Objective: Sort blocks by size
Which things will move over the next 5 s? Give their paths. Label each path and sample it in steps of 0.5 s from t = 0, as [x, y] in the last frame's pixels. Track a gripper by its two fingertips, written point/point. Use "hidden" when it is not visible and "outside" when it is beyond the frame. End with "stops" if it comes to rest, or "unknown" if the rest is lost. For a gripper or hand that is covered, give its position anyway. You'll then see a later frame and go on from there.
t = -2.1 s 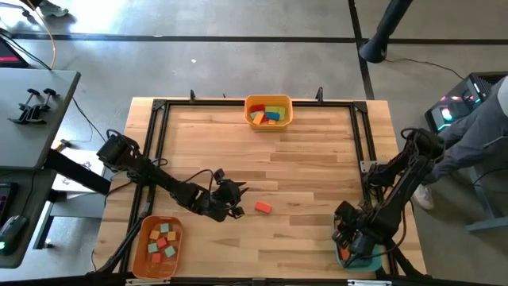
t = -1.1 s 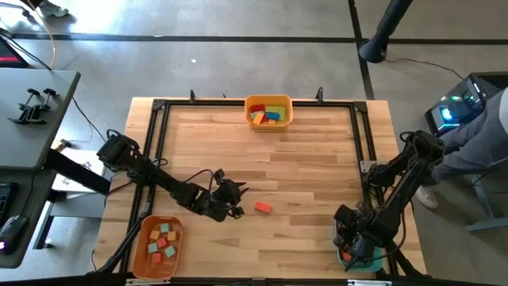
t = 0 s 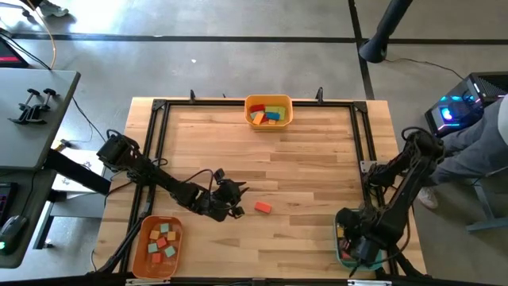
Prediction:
robot's left gripper: [247, 183]/[249, 186] [247, 182]/[249, 186] [247, 182]/[249, 186] [247, 182]/[249, 186] [247, 182]/[249, 186] [258, 200]/[258, 204] [267, 203]/[265, 215] [269, 207]/[268, 213] [273, 160]/[274, 165] [270, 107]/[272, 111] [260, 105]/[263, 110]
robot's right gripper: [345, 231]/[348, 226] [362, 246]/[365, 241] [354, 241]/[356, 235] [345, 249]/[346, 243] [341, 239]/[341, 234] [323, 225]/[324, 219] [307, 218]/[308, 212] [297, 212]/[298, 206] [296, 210]/[298, 204] stops

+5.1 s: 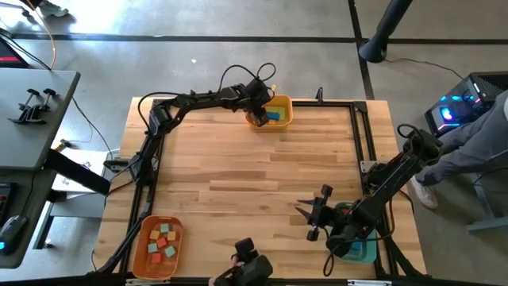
robot's left gripper: [261, 105]/[263, 111] [259, 104]/[263, 110] [262, 116]/[264, 120] [271, 112]/[273, 117] [270, 119]/[272, 124] [267, 144]/[267, 146] [229, 157]/[229, 158] [220, 152]/[220, 153] [220, 151]/[220, 153] [220, 149]/[221, 151] [211, 143]/[211, 144]
robot's right gripper: [295, 206]/[297, 201] [295, 206]/[297, 201] [295, 206]/[297, 201] [295, 207]/[297, 201] [296, 208]/[298, 202] [305, 218]/[307, 212] [282, 217]/[281, 212] [312, 161]/[311, 156] [325, 164]/[325, 160] [325, 163]/[324, 159] [327, 173]/[325, 168]

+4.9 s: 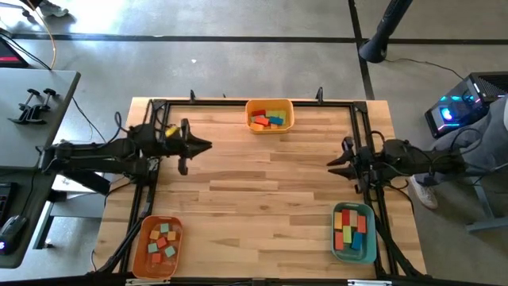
robot's left gripper: [213, 144]/[213, 146] [205, 146]/[204, 147] [196, 150]/[196, 151] [196, 155]/[196, 156] [197, 156]/[197, 157] [197, 156]/[197, 157] [197, 156]/[197, 157] [200, 160]/[200, 161] stops
robot's right gripper: [327, 170]/[326, 165] [324, 178]/[322, 174] [325, 178]/[323, 173] [326, 177]/[325, 172] [325, 160]/[324, 156] [323, 166]/[322, 162] [320, 166]/[320, 162] [320, 170]/[319, 166] [319, 171]/[318, 167] [318, 173]/[317, 170] [317, 174]/[316, 170]

